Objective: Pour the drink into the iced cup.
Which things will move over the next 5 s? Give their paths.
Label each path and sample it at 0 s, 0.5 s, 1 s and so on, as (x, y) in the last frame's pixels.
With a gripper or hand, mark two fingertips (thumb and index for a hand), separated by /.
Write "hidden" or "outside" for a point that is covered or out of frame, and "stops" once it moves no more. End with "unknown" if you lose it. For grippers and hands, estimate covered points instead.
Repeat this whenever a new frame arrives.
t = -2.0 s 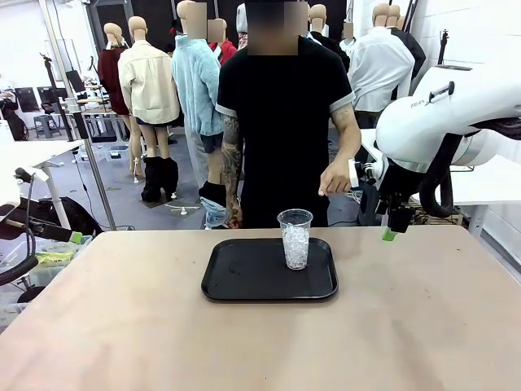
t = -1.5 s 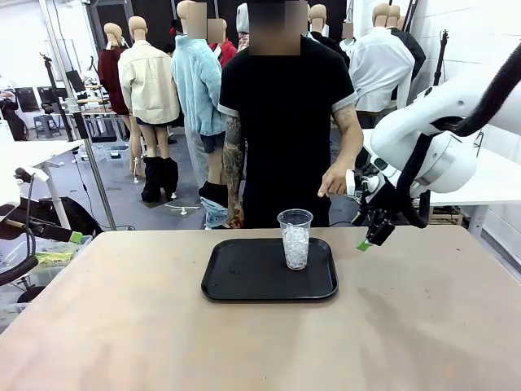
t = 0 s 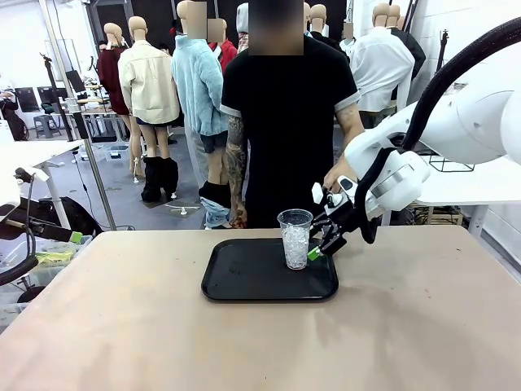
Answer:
robot's right gripper: (305, 239)/(309, 257) (303, 241)/(305, 258) (298, 240)/(299, 257) (295, 241)/(296, 259) (292, 241)/(294, 258) (289, 244)/(291, 257) (290, 245)/(291, 257) (289, 246)/(292, 258) (289, 246)/(292, 258) (289, 246)/(292, 258) (291, 242)/(294, 254)

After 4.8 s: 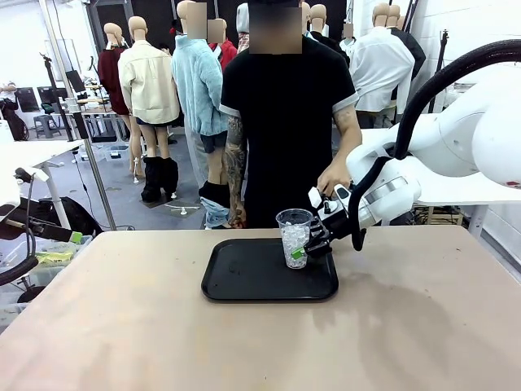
clear plastic cup with ice: (295, 237) (306, 224) (321, 197) (329, 182) (332, 177) (332, 176) (332, 175) (331, 174) (328, 159) (326, 154) (322, 153)
hand on the right: (322, 191)/(316, 197) (322, 192)/(317, 200) (324, 190)/(324, 200) (315, 194)/(335, 213) (313, 191)/(341, 212) (317, 187)/(342, 203) (317, 187)/(344, 200) (317, 187)/(345, 196) (314, 174)/(342, 178) (312, 169)/(340, 170) (309, 169)/(334, 170)
robot's right gripper: (289, 245)/(292, 256) (299, 234)/(301, 245) (316, 205)/(317, 217) (327, 185)/(326, 196) (328, 186)/(327, 196) (327, 184)/(326, 194) (330, 181)/(329, 194) (348, 175)/(347, 192) (374, 202)/(372, 218) (444, 217)/(426, 229) (500, 237)/(472, 241)

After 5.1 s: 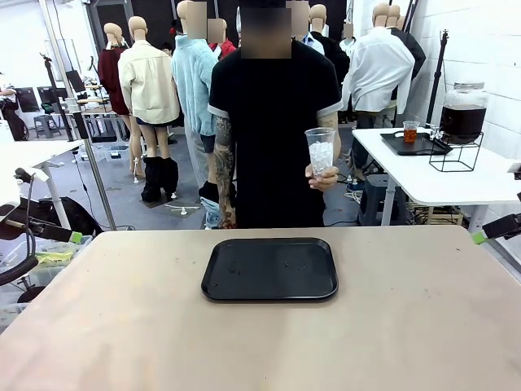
clear plastic cup with ice: (321, 153) (315, 150) (335, 143) (372, 134) (401, 142) (417, 150) (423, 151) stops
hand on the left: (234, 228)/(230, 235) (236, 228)/(231, 235) (300, 160)/(297, 170) (371, 132)/(372, 137) (415, 131)/(418, 136) (438, 121)/(442, 126) (443, 119)/(449, 117) stops
hand on the right: (308, 169)/(332, 170) (302, 166)/(324, 168) (322, 158)/(348, 158) (360, 146)/(384, 147) (389, 145)/(409, 145) (412, 146)/(419, 142) (422, 147)/(426, 141) stops

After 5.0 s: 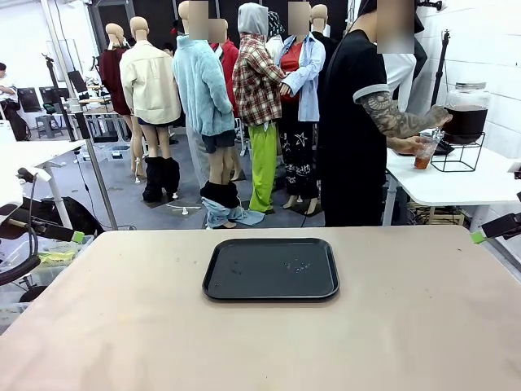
clear plastic cup with ice: (426, 152) (425, 152) (425, 152) (424, 152) (423, 152) (422, 152) (419, 144) (416, 137) stops
hand on the left: (444, 120)/(452, 117) (444, 120)/(452, 117) (444, 120)/(452, 117) (444, 120)/(452, 117) (443, 120)/(450, 117) (440, 122)/(447, 120) (431, 142)/(434, 143) (422, 161)/(421, 166) (405, 182)/(401, 190) (375, 194)/(368, 203) (330, 212)/(323, 217)
hand on the right: (425, 147)/(428, 141) (425, 147)/(428, 141) (425, 147)/(428, 142) (424, 148)/(427, 142) (423, 147)/(427, 142) (421, 147)/(426, 142) (420, 141)/(422, 134) (419, 134)/(418, 127) (421, 130)/(417, 123) (418, 132)/(416, 124) (392, 141)/(398, 133)

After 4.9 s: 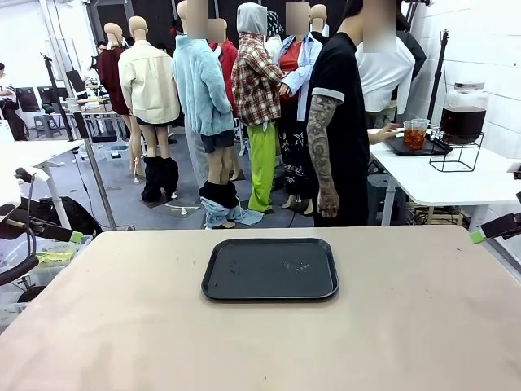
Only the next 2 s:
hand on the left: (336, 212)/(330, 217) (304, 212)/(298, 218) (277, 216)/(272, 222) (253, 222)/(248, 229) (230, 228)/(225, 235)
hand on the right: (396, 134)/(402, 125) (374, 168)/(384, 164) (356, 191)/(366, 190) (340, 207)/(349, 207) (324, 223)/(332, 225)

